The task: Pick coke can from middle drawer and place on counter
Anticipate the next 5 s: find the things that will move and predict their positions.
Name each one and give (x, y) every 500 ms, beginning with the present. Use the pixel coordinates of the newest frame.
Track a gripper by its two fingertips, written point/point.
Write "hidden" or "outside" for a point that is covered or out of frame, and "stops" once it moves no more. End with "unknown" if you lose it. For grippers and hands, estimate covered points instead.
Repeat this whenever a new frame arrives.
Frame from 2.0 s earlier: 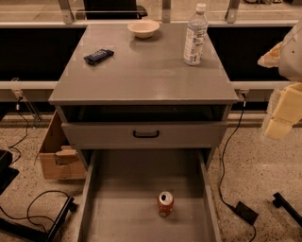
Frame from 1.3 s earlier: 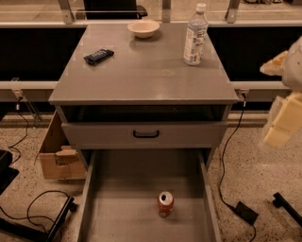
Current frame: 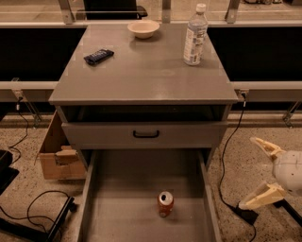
red coke can: (165, 204) (165, 204) (165, 204) (165, 204) (165, 204) (165, 204) (165, 204) (165, 205) (172, 207) (189, 195) (197, 166)
robot gripper: (251, 139)/(239, 206) (237, 150)/(225, 213) (224, 162)/(211, 221) (201, 167)/(190, 222) (179, 173)/(168, 224) (171, 175)/(160, 222) (167, 176)/(157, 222) (163, 189)/(157, 216) (168, 194)/(164, 215) (184, 180)/(180, 203) (193, 147)/(189, 175)

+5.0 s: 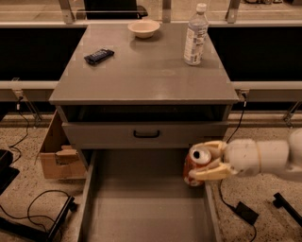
red coke can: (197, 166) (175, 114) (138, 58) (115, 55) (108, 61) (108, 69) (107, 70) stops
robot gripper: (193, 147)/(189, 175) (170, 89)/(165, 119) (129, 27)/(124, 59) (107, 33)/(100, 52) (102, 44)/(94, 57) (103, 54)/(95, 66) (101, 54)/(93, 68) (103, 50)/(93, 65) (113, 40)/(99, 58) (122, 29)/(105, 52) (146, 11)/(128, 37)

